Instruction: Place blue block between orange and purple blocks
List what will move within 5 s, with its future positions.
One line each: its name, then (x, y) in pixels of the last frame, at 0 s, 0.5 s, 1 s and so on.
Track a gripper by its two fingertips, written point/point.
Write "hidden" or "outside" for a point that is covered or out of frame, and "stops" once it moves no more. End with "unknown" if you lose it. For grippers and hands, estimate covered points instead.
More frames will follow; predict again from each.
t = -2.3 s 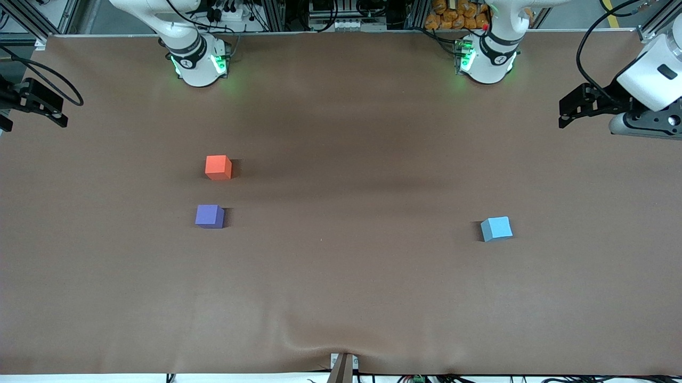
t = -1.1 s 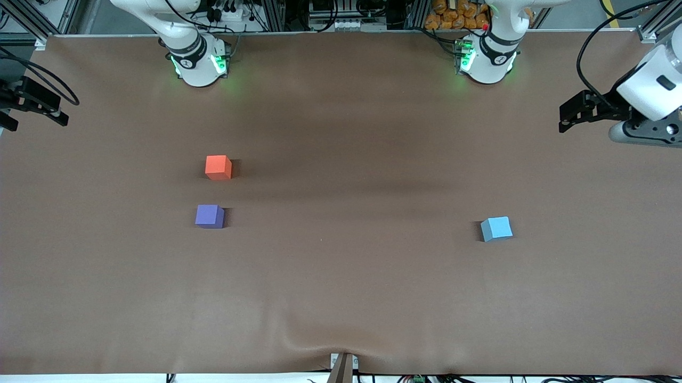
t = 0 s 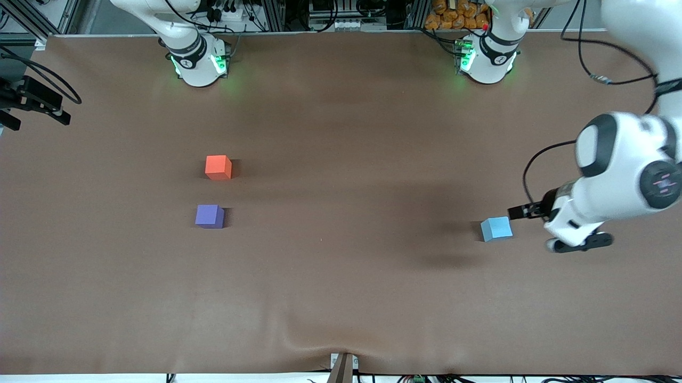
light blue block: (497, 229) (497, 229) (497, 229) (489, 227) (437, 219) hidden (325, 173) hidden hidden (325, 173) (325, 173)
robot's left gripper: (511, 216)/(544, 210) (488, 225)/(516, 220) (485, 230)/(512, 226) (488, 230)/(505, 228) (416, 214)/(434, 212) (337, 177)/(353, 176) (317, 171)/(335, 172) (326, 187)/(358, 186) (420, 210)/(457, 206) (519, 203)/(559, 203) (542, 170)/(584, 170)
robot's right gripper: (22, 126)/(68, 121) (22, 126)/(68, 121) (22, 126)/(69, 121) (23, 126)/(69, 121) (23, 126)/(69, 120) (26, 127)/(72, 121) (25, 128)/(71, 123) (49, 144)/(91, 139) (152, 157)/(191, 155) (254, 173)/(287, 171) (297, 170)/(327, 170)

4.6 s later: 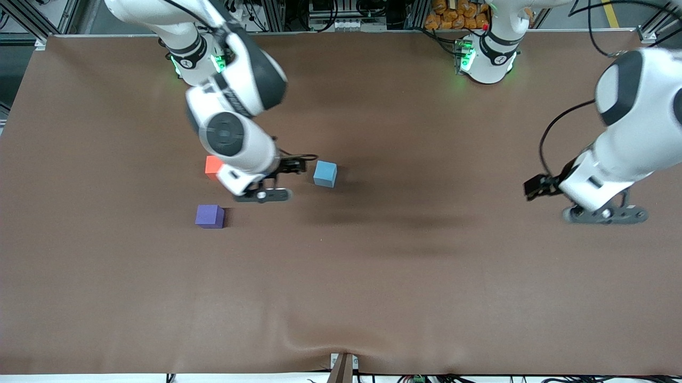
light blue block: (325, 173) (325, 173) (325, 173) (325, 173) (314, 178) (271, 185) (219, 188) (212, 186) stops
robot's left gripper: (530, 196)/(570, 196) (547, 164)/(590, 165) (571, 142)/(618, 142) (575, 116)/(623, 118) (576, 106)/(623, 107) (584, 107)/(631, 107) (583, 110)/(631, 111) (584, 111)/(631, 112) (580, 116)/(627, 117) (574, 125)/(620, 126) (575, 126)/(622, 127)
robot's right gripper: (265, 172)/(298, 171) (300, 171)/(329, 171) (308, 170)/(336, 171) (312, 171)/(338, 173) (313, 175)/(328, 176) (255, 186)/(272, 186) (201, 190)/(218, 190) (198, 180)/(214, 180) (200, 182)/(215, 182) (201, 186)/(217, 186) (200, 190)/(215, 190)

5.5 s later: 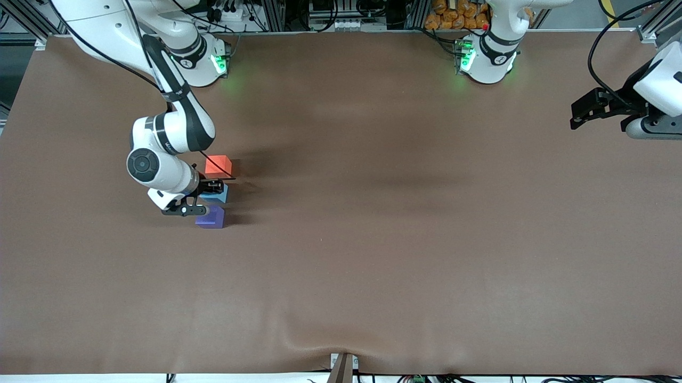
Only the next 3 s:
robot's right gripper: (203, 191)/(218, 191) (194, 190)/(221, 189) (139, 198)/(174, 199) (66, 179)/(107, 183) (28, 125)/(76, 129) (32, 132)/(80, 132) (37, 125)/(84, 125)

